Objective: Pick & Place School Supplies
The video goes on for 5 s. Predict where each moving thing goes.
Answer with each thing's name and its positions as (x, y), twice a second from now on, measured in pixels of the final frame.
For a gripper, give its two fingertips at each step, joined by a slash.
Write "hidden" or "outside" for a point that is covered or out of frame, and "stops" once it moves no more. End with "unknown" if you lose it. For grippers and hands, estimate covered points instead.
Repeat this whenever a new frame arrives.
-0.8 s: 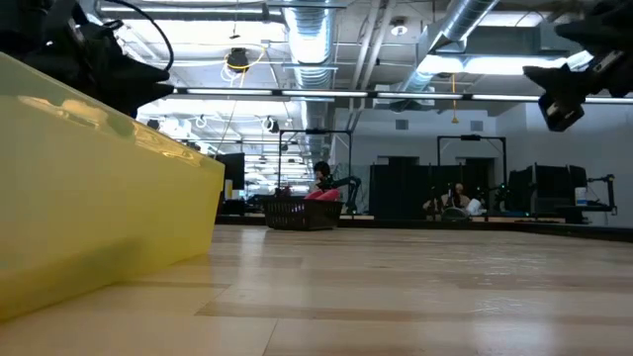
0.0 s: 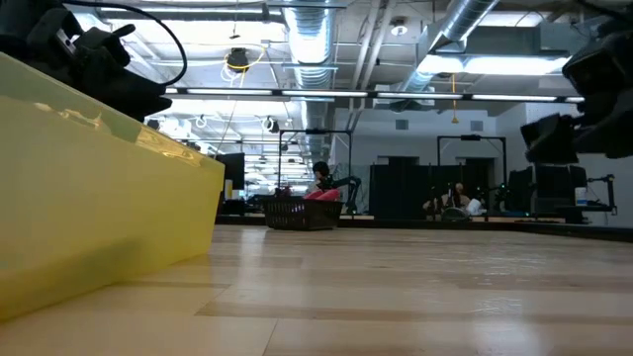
robot's right gripper: (569, 158)/(526, 166) (570, 71)/(525, 96) (587, 62)/(538, 86) (587, 0)/(537, 29) (557, 62)/(518, 79) (550, 67)/(514, 85) stops

